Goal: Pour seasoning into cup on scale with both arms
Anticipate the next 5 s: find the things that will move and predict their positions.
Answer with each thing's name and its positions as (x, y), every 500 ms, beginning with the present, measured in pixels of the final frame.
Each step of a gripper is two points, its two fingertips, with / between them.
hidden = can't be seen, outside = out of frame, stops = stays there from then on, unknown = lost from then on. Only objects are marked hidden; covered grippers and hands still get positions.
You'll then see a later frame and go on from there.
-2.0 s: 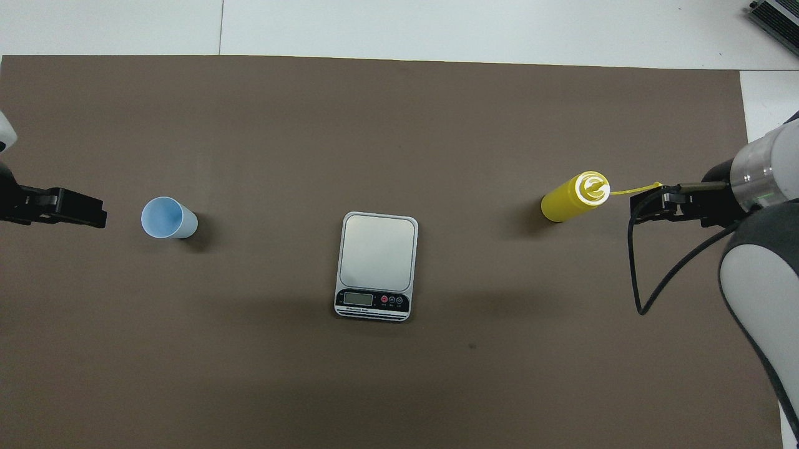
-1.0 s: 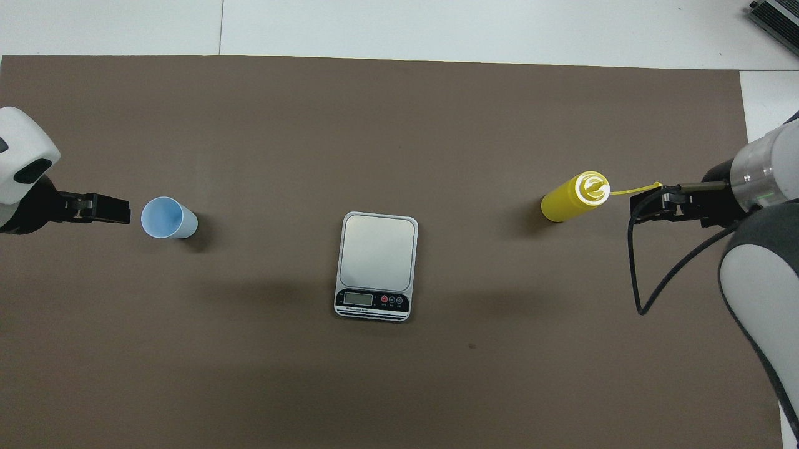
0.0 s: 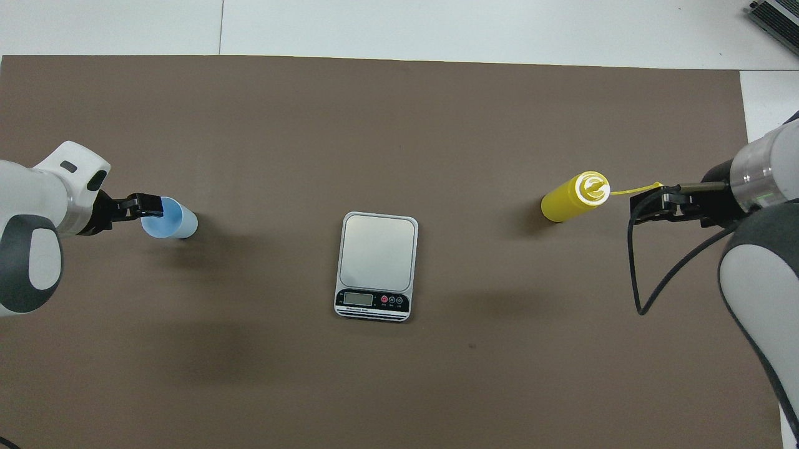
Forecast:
blue plastic cup: (169, 218) (169, 218) (170, 218) (171, 195) (262, 201) (342, 234) (377, 252) (382, 251) (376, 243) (380, 251) (383, 251)
robot's left gripper: (155, 208)/(107, 220) (166, 210)/(122, 222) (164, 217)/(150, 220) (156, 198)/(154, 198) (245, 203)/(243, 204) (325, 233)/(323, 233) (358, 247)/(356, 247) (367, 247)/(361, 247) (348, 217)/(303, 220) (243, 199)/(186, 199) (129, 207)/(64, 203)

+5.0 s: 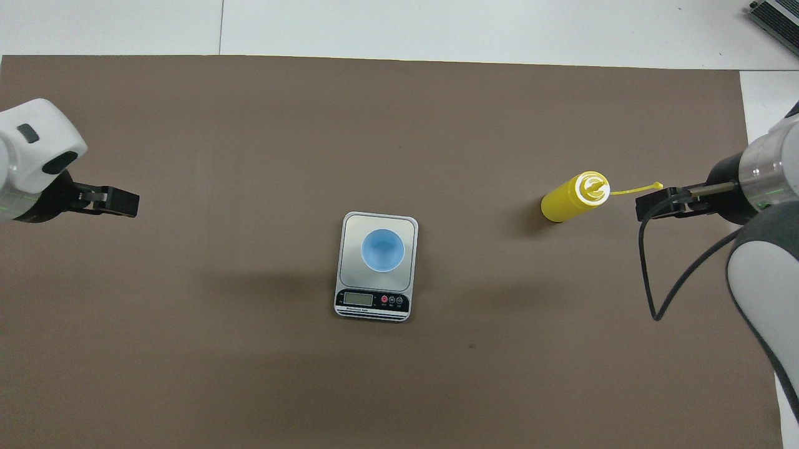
yellow squeeze bottle: (574, 197) (574, 197) (574, 197) (574, 197) (574, 197) (574, 197) (574, 197) (568, 192) (519, 171) (482, 184) (467, 200)
robot's left gripper: (129, 207)/(64, 203) (78, 200)/(4, 197) (86, 200)/(17, 200) (97, 204)/(28, 202) stops
robot's right gripper: (707, 205)/(643, 211) (732, 188)/(684, 212) (710, 193)/(683, 227) (661, 190)/(648, 228) (598, 194)/(589, 232) (573, 179)/(562, 217) (568, 178)/(557, 214) (550, 170)/(540, 193) (502, 164)/(493, 186) (474, 174)/(465, 197) (473, 185)/(469, 210)

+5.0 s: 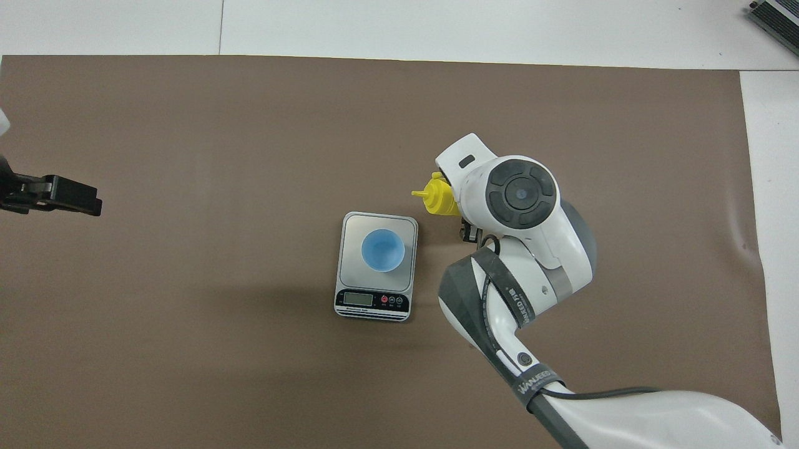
yellow squeeze bottle: (467, 200) (471, 201) (461, 193) (458, 186) (442, 192) (423, 215) (426, 212) (427, 210) (458, 197) (463, 197) (482, 198)
robot's right gripper: (473, 185)/(469, 210) (470, 185)/(471, 212) (451, 178)/(461, 204) (443, 163)/(462, 185) (414, 191)/(435, 208) (412, 194)/(434, 209) (413, 191)/(436, 207) (424, 181)/(445, 199) (451, 176)/(464, 199) (463, 175)/(470, 201) (480, 178)/(480, 206)

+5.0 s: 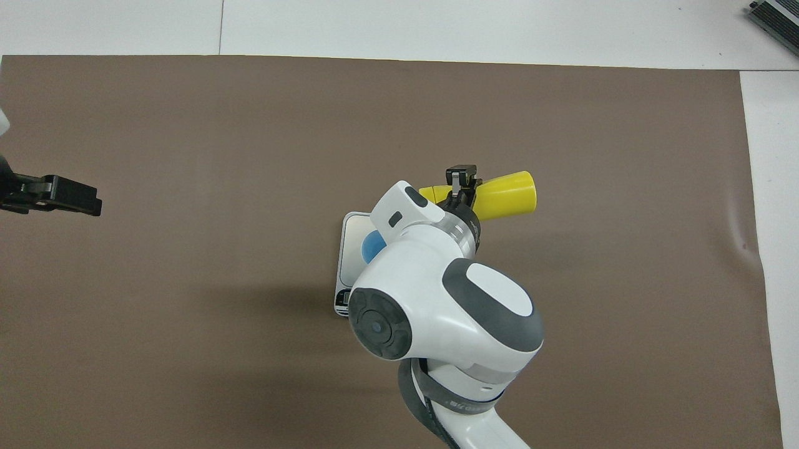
yellow squeeze bottle: (482, 198) (501, 201) (521, 183) (547, 172) (565, 181) (572, 192) (570, 198) (569, 201) stops
robot's right gripper: (480, 178)/(480, 206) (519, 182)/(507, 209) (534, 170)/(518, 194) (539, 164)/(524, 184) (559, 171)/(546, 191) (565, 182)/(553, 201) (558, 188)/(547, 206) (574, 176)/(552, 213) (588, 182)/(569, 222) (623, 189)/(612, 234) (665, 171)/(656, 221)

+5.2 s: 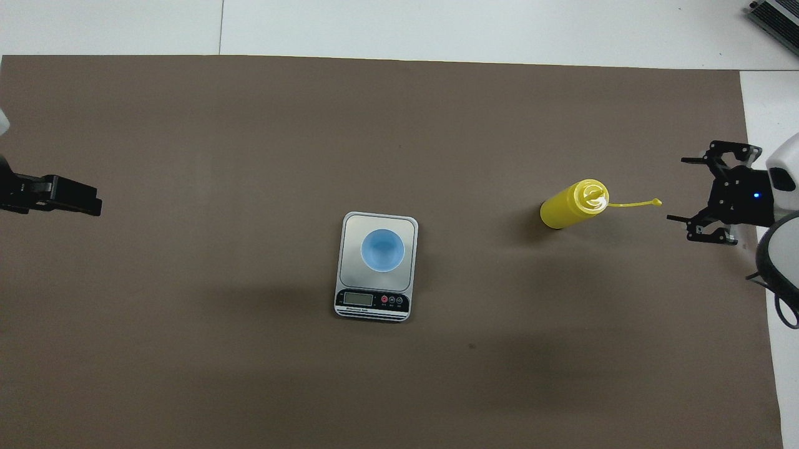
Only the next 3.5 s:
robot's right gripper: (686, 162)/(672, 214) (698, 146)/(676, 201) (666, 148)/(621, 190) (664, 173)/(598, 186) (674, 195)/(608, 188) (682, 202)/(617, 192) (688, 204)/(625, 192) (685, 208)/(622, 199)

